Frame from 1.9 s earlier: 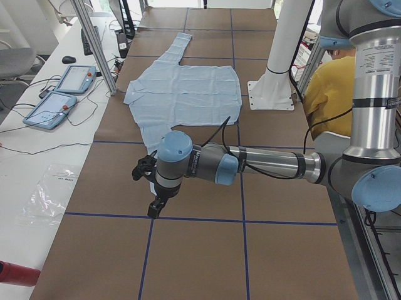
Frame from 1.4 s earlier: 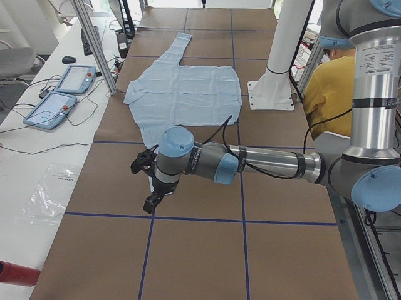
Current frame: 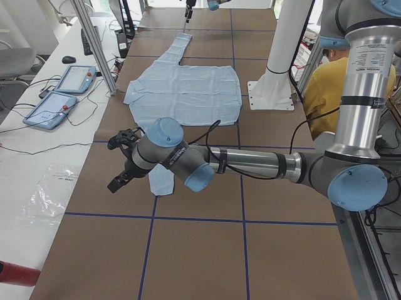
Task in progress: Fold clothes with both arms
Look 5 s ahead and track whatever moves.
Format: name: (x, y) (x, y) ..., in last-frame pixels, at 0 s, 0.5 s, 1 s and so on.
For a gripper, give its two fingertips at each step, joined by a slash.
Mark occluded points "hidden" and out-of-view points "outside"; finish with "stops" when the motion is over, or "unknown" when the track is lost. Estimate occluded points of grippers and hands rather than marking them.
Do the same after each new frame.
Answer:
robot's left gripper: (114, 190)/(133, 175) (114, 190)/(134, 176) (115, 191)/(134, 177) (115, 192)/(135, 177) (115, 193)/(135, 178) (115, 193)/(135, 178) (115, 193)/(135, 178) (115, 192)/(135, 178) (116, 193)/(135, 178) (117, 195)/(137, 180) (119, 196)/(138, 181)
robot's right gripper: (187, 23)/(186, 18) (189, 32)/(189, 28) (189, 35)/(190, 31) (188, 38)/(189, 34) (188, 38)/(188, 36) (185, 33)/(185, 33) (175, 25)/(175, 25) (163, 37)/(163, 37) (166, 66)/(166, 66) (171, 86)/(171, 85) (172, 93)/(172, 92)

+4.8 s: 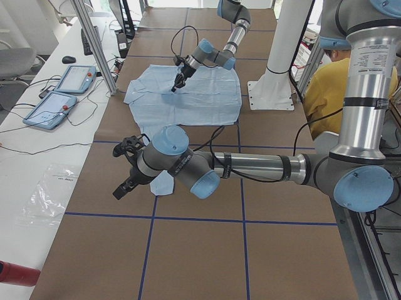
robot's left gripper: (118, 196)/(138, 181) (119, 196)/(138, 181) (125, 190)/(143, 175) (148, 194)/(160, 176) (160, 197)/(167, 180) (169, 190)/(173, 179) (168, 191)/(171, 180) stops
robot's right gripper: (172, 91)/(172, 91) (172, 95)/(171, 89) (164, 82)/(166, 74) (165, 44)/(165, 38) (176, 22)/(176, 17) (181, 19)/(181, 13) stops

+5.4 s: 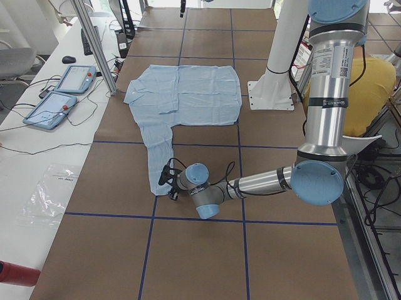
light blue long-sleeved shirt: (179, 104) (179, 103) (180, 102) (180, 100) (182, 98) stops
robot's left gripper: (170, 193)/(173, 184) (171, 189)/(172, 188) (163, 167)/(163, 166) (148, 125)/(148, 125) (158, 88)/(158, 87) (169, 69)/(170, 69) (179, 70)/(179, 69) (182, 73)/(184, 68) (183, 84)/(188, 72) (175, 94)/(183, 84) (164, 106)/(174, 97)
robot's right gripper: (181, 18)/(181, 13) (181, 18)/(181, 13) (181, 18)/(181, 13) (182, 18)/(181, 12) (182, 18)/(181, 12) (181, 18)/(181, 12) (181, 18)/(181, 12) (181, 17)/(181, 12) (183, 24)/(185, 19) (180, 47)/(181, 40) (166, 70)/(168, 61)

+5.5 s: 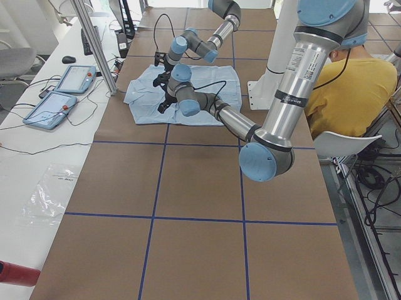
robot's left gripper: (162, 112)/(174, 102) (162, 113)/(174, 103) (163, 113)/(174, 103) (163, 113)/(174, 104) (163, 113)/(174, 103) (170, 112)/(178, 99) (197, 115)/(199, 100) (218, 120)/(218, 107) (225, 124)/(225, 116) (229, 124)/(229, 120) (233, 123)/(233, 119)
robot's right gripper: (165, 83)/(166, 71) (169, 86)/(168, 74) (171, 85)/(169, 73) (171, 78)/(168, 66) (169, 61)/(164, 49) (179, 51)/(177, 41) (197, 52)/(198, 44) (211, 60)/(212, 53) stops

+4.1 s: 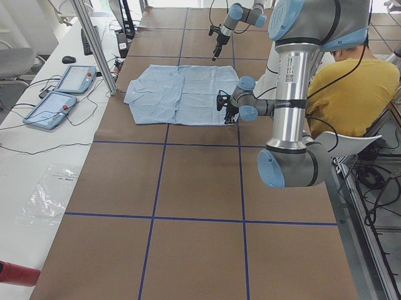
robot's left gripper: (226, 124)/(225, 119) (230, 124)/(230, 120) (234, 122)/(234, 118) (234, 123)/(234, 119) (234, 123)/(234, 121) (234, 121)/(234, 121) (233, 117)/(233, 117) (231, 115)/(231, 115) stops
robot's right gripper: (213, 61)/(214, 54) (213, 61)/(214, 55) (213, 61)/(214, 55) (213, 61)/(214, 55) (213, 61)/(214, 55) (214, 62)/(215, 55) (218, 62)/(219, 57) (225, 66)/(226, 61) (228, 66)/(229, 61) (230, 69)/(230, 65) (230, 70)/(230, 67)

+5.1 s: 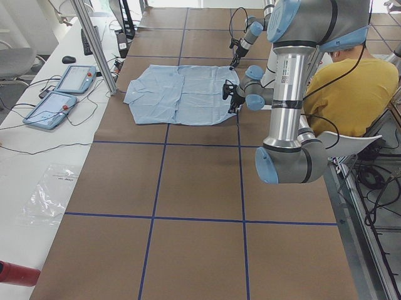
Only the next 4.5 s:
light blue long-sleeved shirt: (183, 96) (183, 96) (183, 95) (188, 94) (194, 92) (198, 91) (190, 92) (183, 93) stops
robot's left gripper: (229, 113)/(229, 113) (229, 113)/(229, 112) (229, 112)/(229, 112) (231, 109)/(231, 109) (245, 90)/(245, 90) (244, 83)/(244, 83) (207, 88)/(207, 88) (179, 88)/(179, 88) (164, 103)/(164, 103) (160, 113)/(160, 113)
robot's right gripper: (230, 70)/(230, 67) (230, 70)/(230, 68) (230, 69)/(230, 69) (229, 65)/(229, 65) (241, 45)/(241, 45) (237, 44)/(237, 44) (212, 40)/(212, 40) (193, 39)/(193, 39) (178, 52)/(178, 52) (174, 60)/(174, 60)

